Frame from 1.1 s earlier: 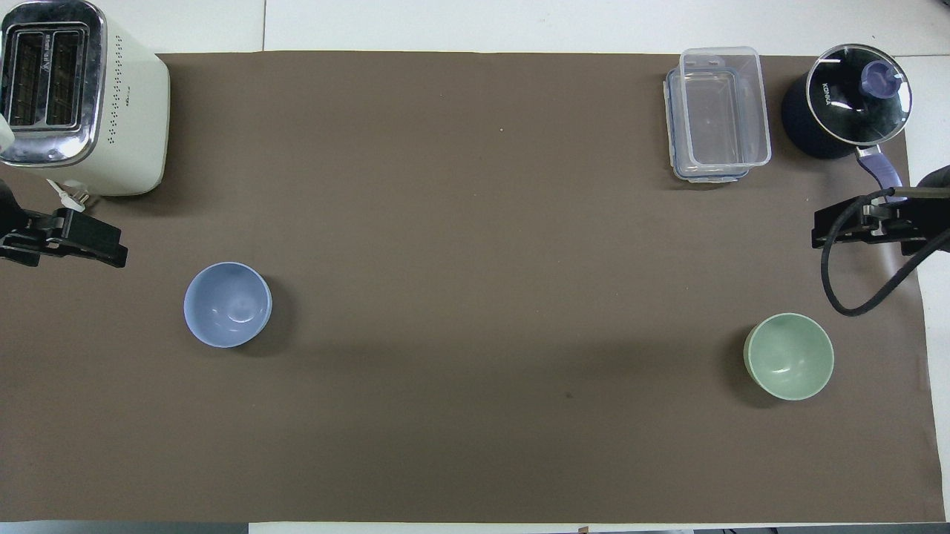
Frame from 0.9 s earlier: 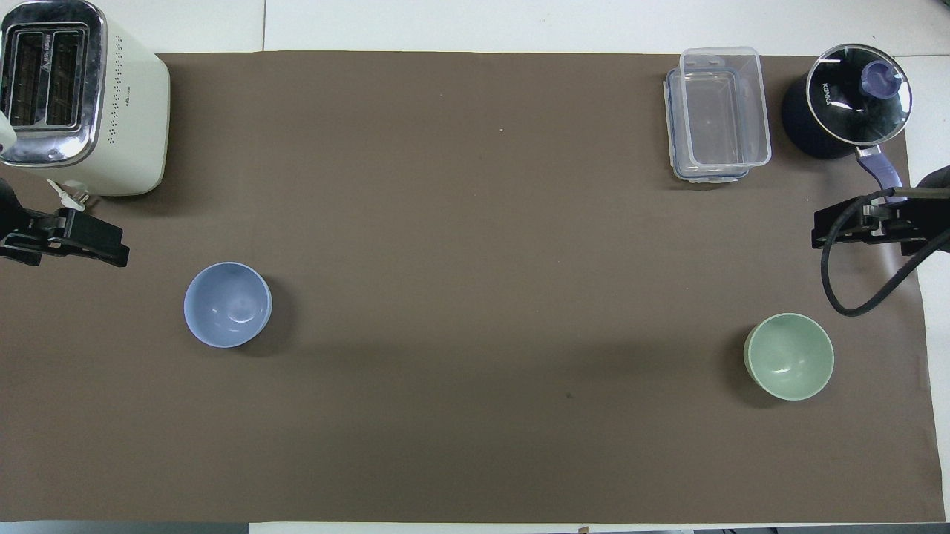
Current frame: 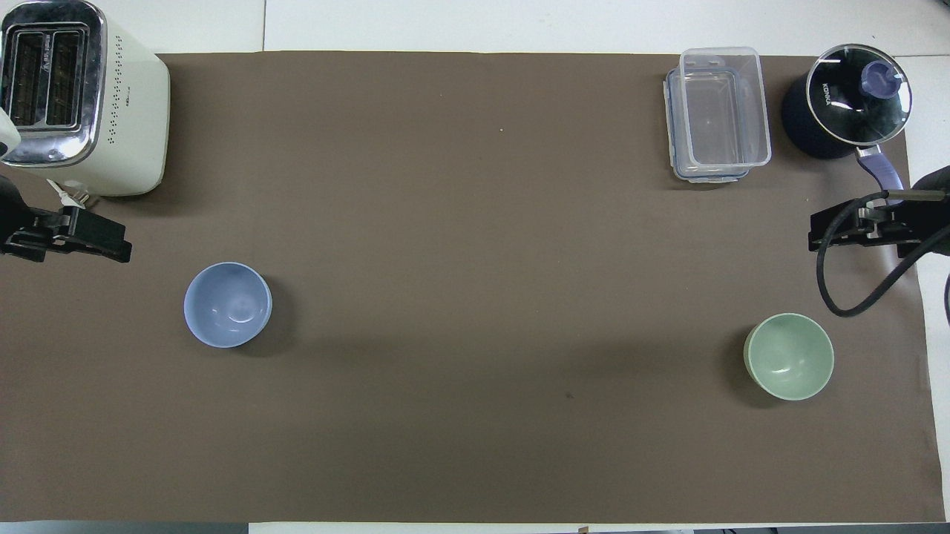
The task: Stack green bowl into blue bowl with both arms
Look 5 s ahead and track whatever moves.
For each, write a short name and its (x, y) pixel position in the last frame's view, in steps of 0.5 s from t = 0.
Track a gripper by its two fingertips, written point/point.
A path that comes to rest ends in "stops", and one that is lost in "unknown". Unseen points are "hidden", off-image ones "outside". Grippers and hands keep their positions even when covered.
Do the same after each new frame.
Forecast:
blue bowl: (227, 304) (227, 304) (227, 304) (227, 304) (228, 303) (237, 291) (350, 289) (494, 315) stops
green bowl: (788, 356) (788, 356) (788, 356) (788, 356) (788, 356) (787, 356) (795, 346) (795, 319) (767, 295) (648, 280) (556, 299)
robot's left gripper: (121, 251)/(38, 251) (165, 288)/(98, 292) (208, 298)/(152, 296) (216, 308)/(172, 301) (201, 306)/(194, 304) (201, 281)/(198, 281) (382, 281)/(379, 282) (459, 320)/(456, 320) (466, 314)/(444, 317) (323, 249)/(260, 263) (138, 255)/(65, 260)
robot's right gripper: (900, 247)/(816, 242) (886, 263)/(809, 256) (892, 318)/(827, 318) (878, 344)/(821, 347) (855, 347)/(807, 350) (827, 352)/(823, 352) (839, 345)/(837, 345) (852, 311)/(850, 311) (813, 288)/(810, 288) (691, 288)/(688, 287) (589, 302)/(586, 302)

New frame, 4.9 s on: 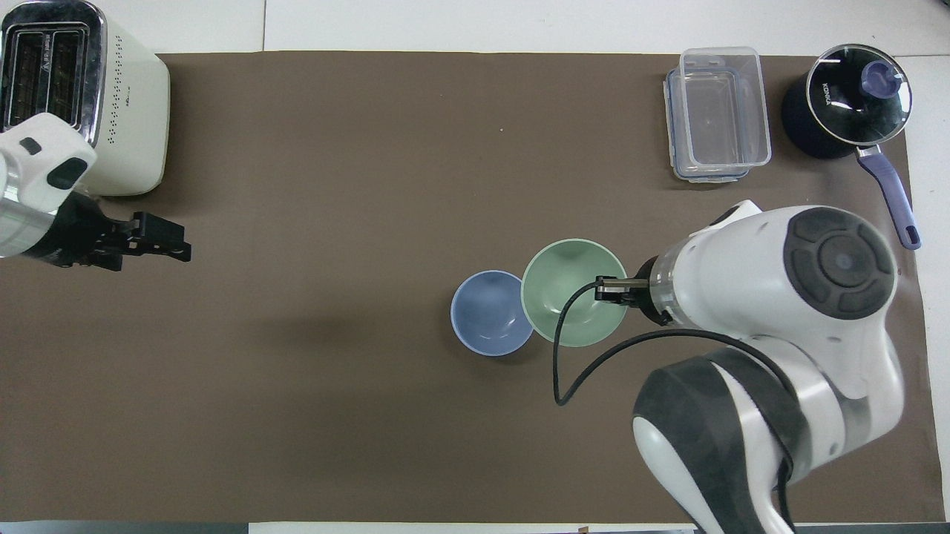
green bowl: (574, 292) (489, 322) (492, 322) (494, 322) (494, 317) stops
robot's left gripper: (154, 253)/(85, 260) (102, 253)/(18, 255) (109, 251)/(26, 252) (112, 240)/(31, 241) (111, 241)/(29, 242) (101, 241)/(17, 243) stops
robot's right gripper: (607, 299)/(604, 299) (534, 320)/(532, 320) (538, 320)/(535, 320) (539, 320)/(536, 320) (539, 319)/(537, 319) (561, 315)/(521, 315) (680, 299)/(620, 299) (781, 282)/(717, 276) (831, 255)/(763, 245) (860, 229)/(784, 219) (889, 228)/(807, 218)

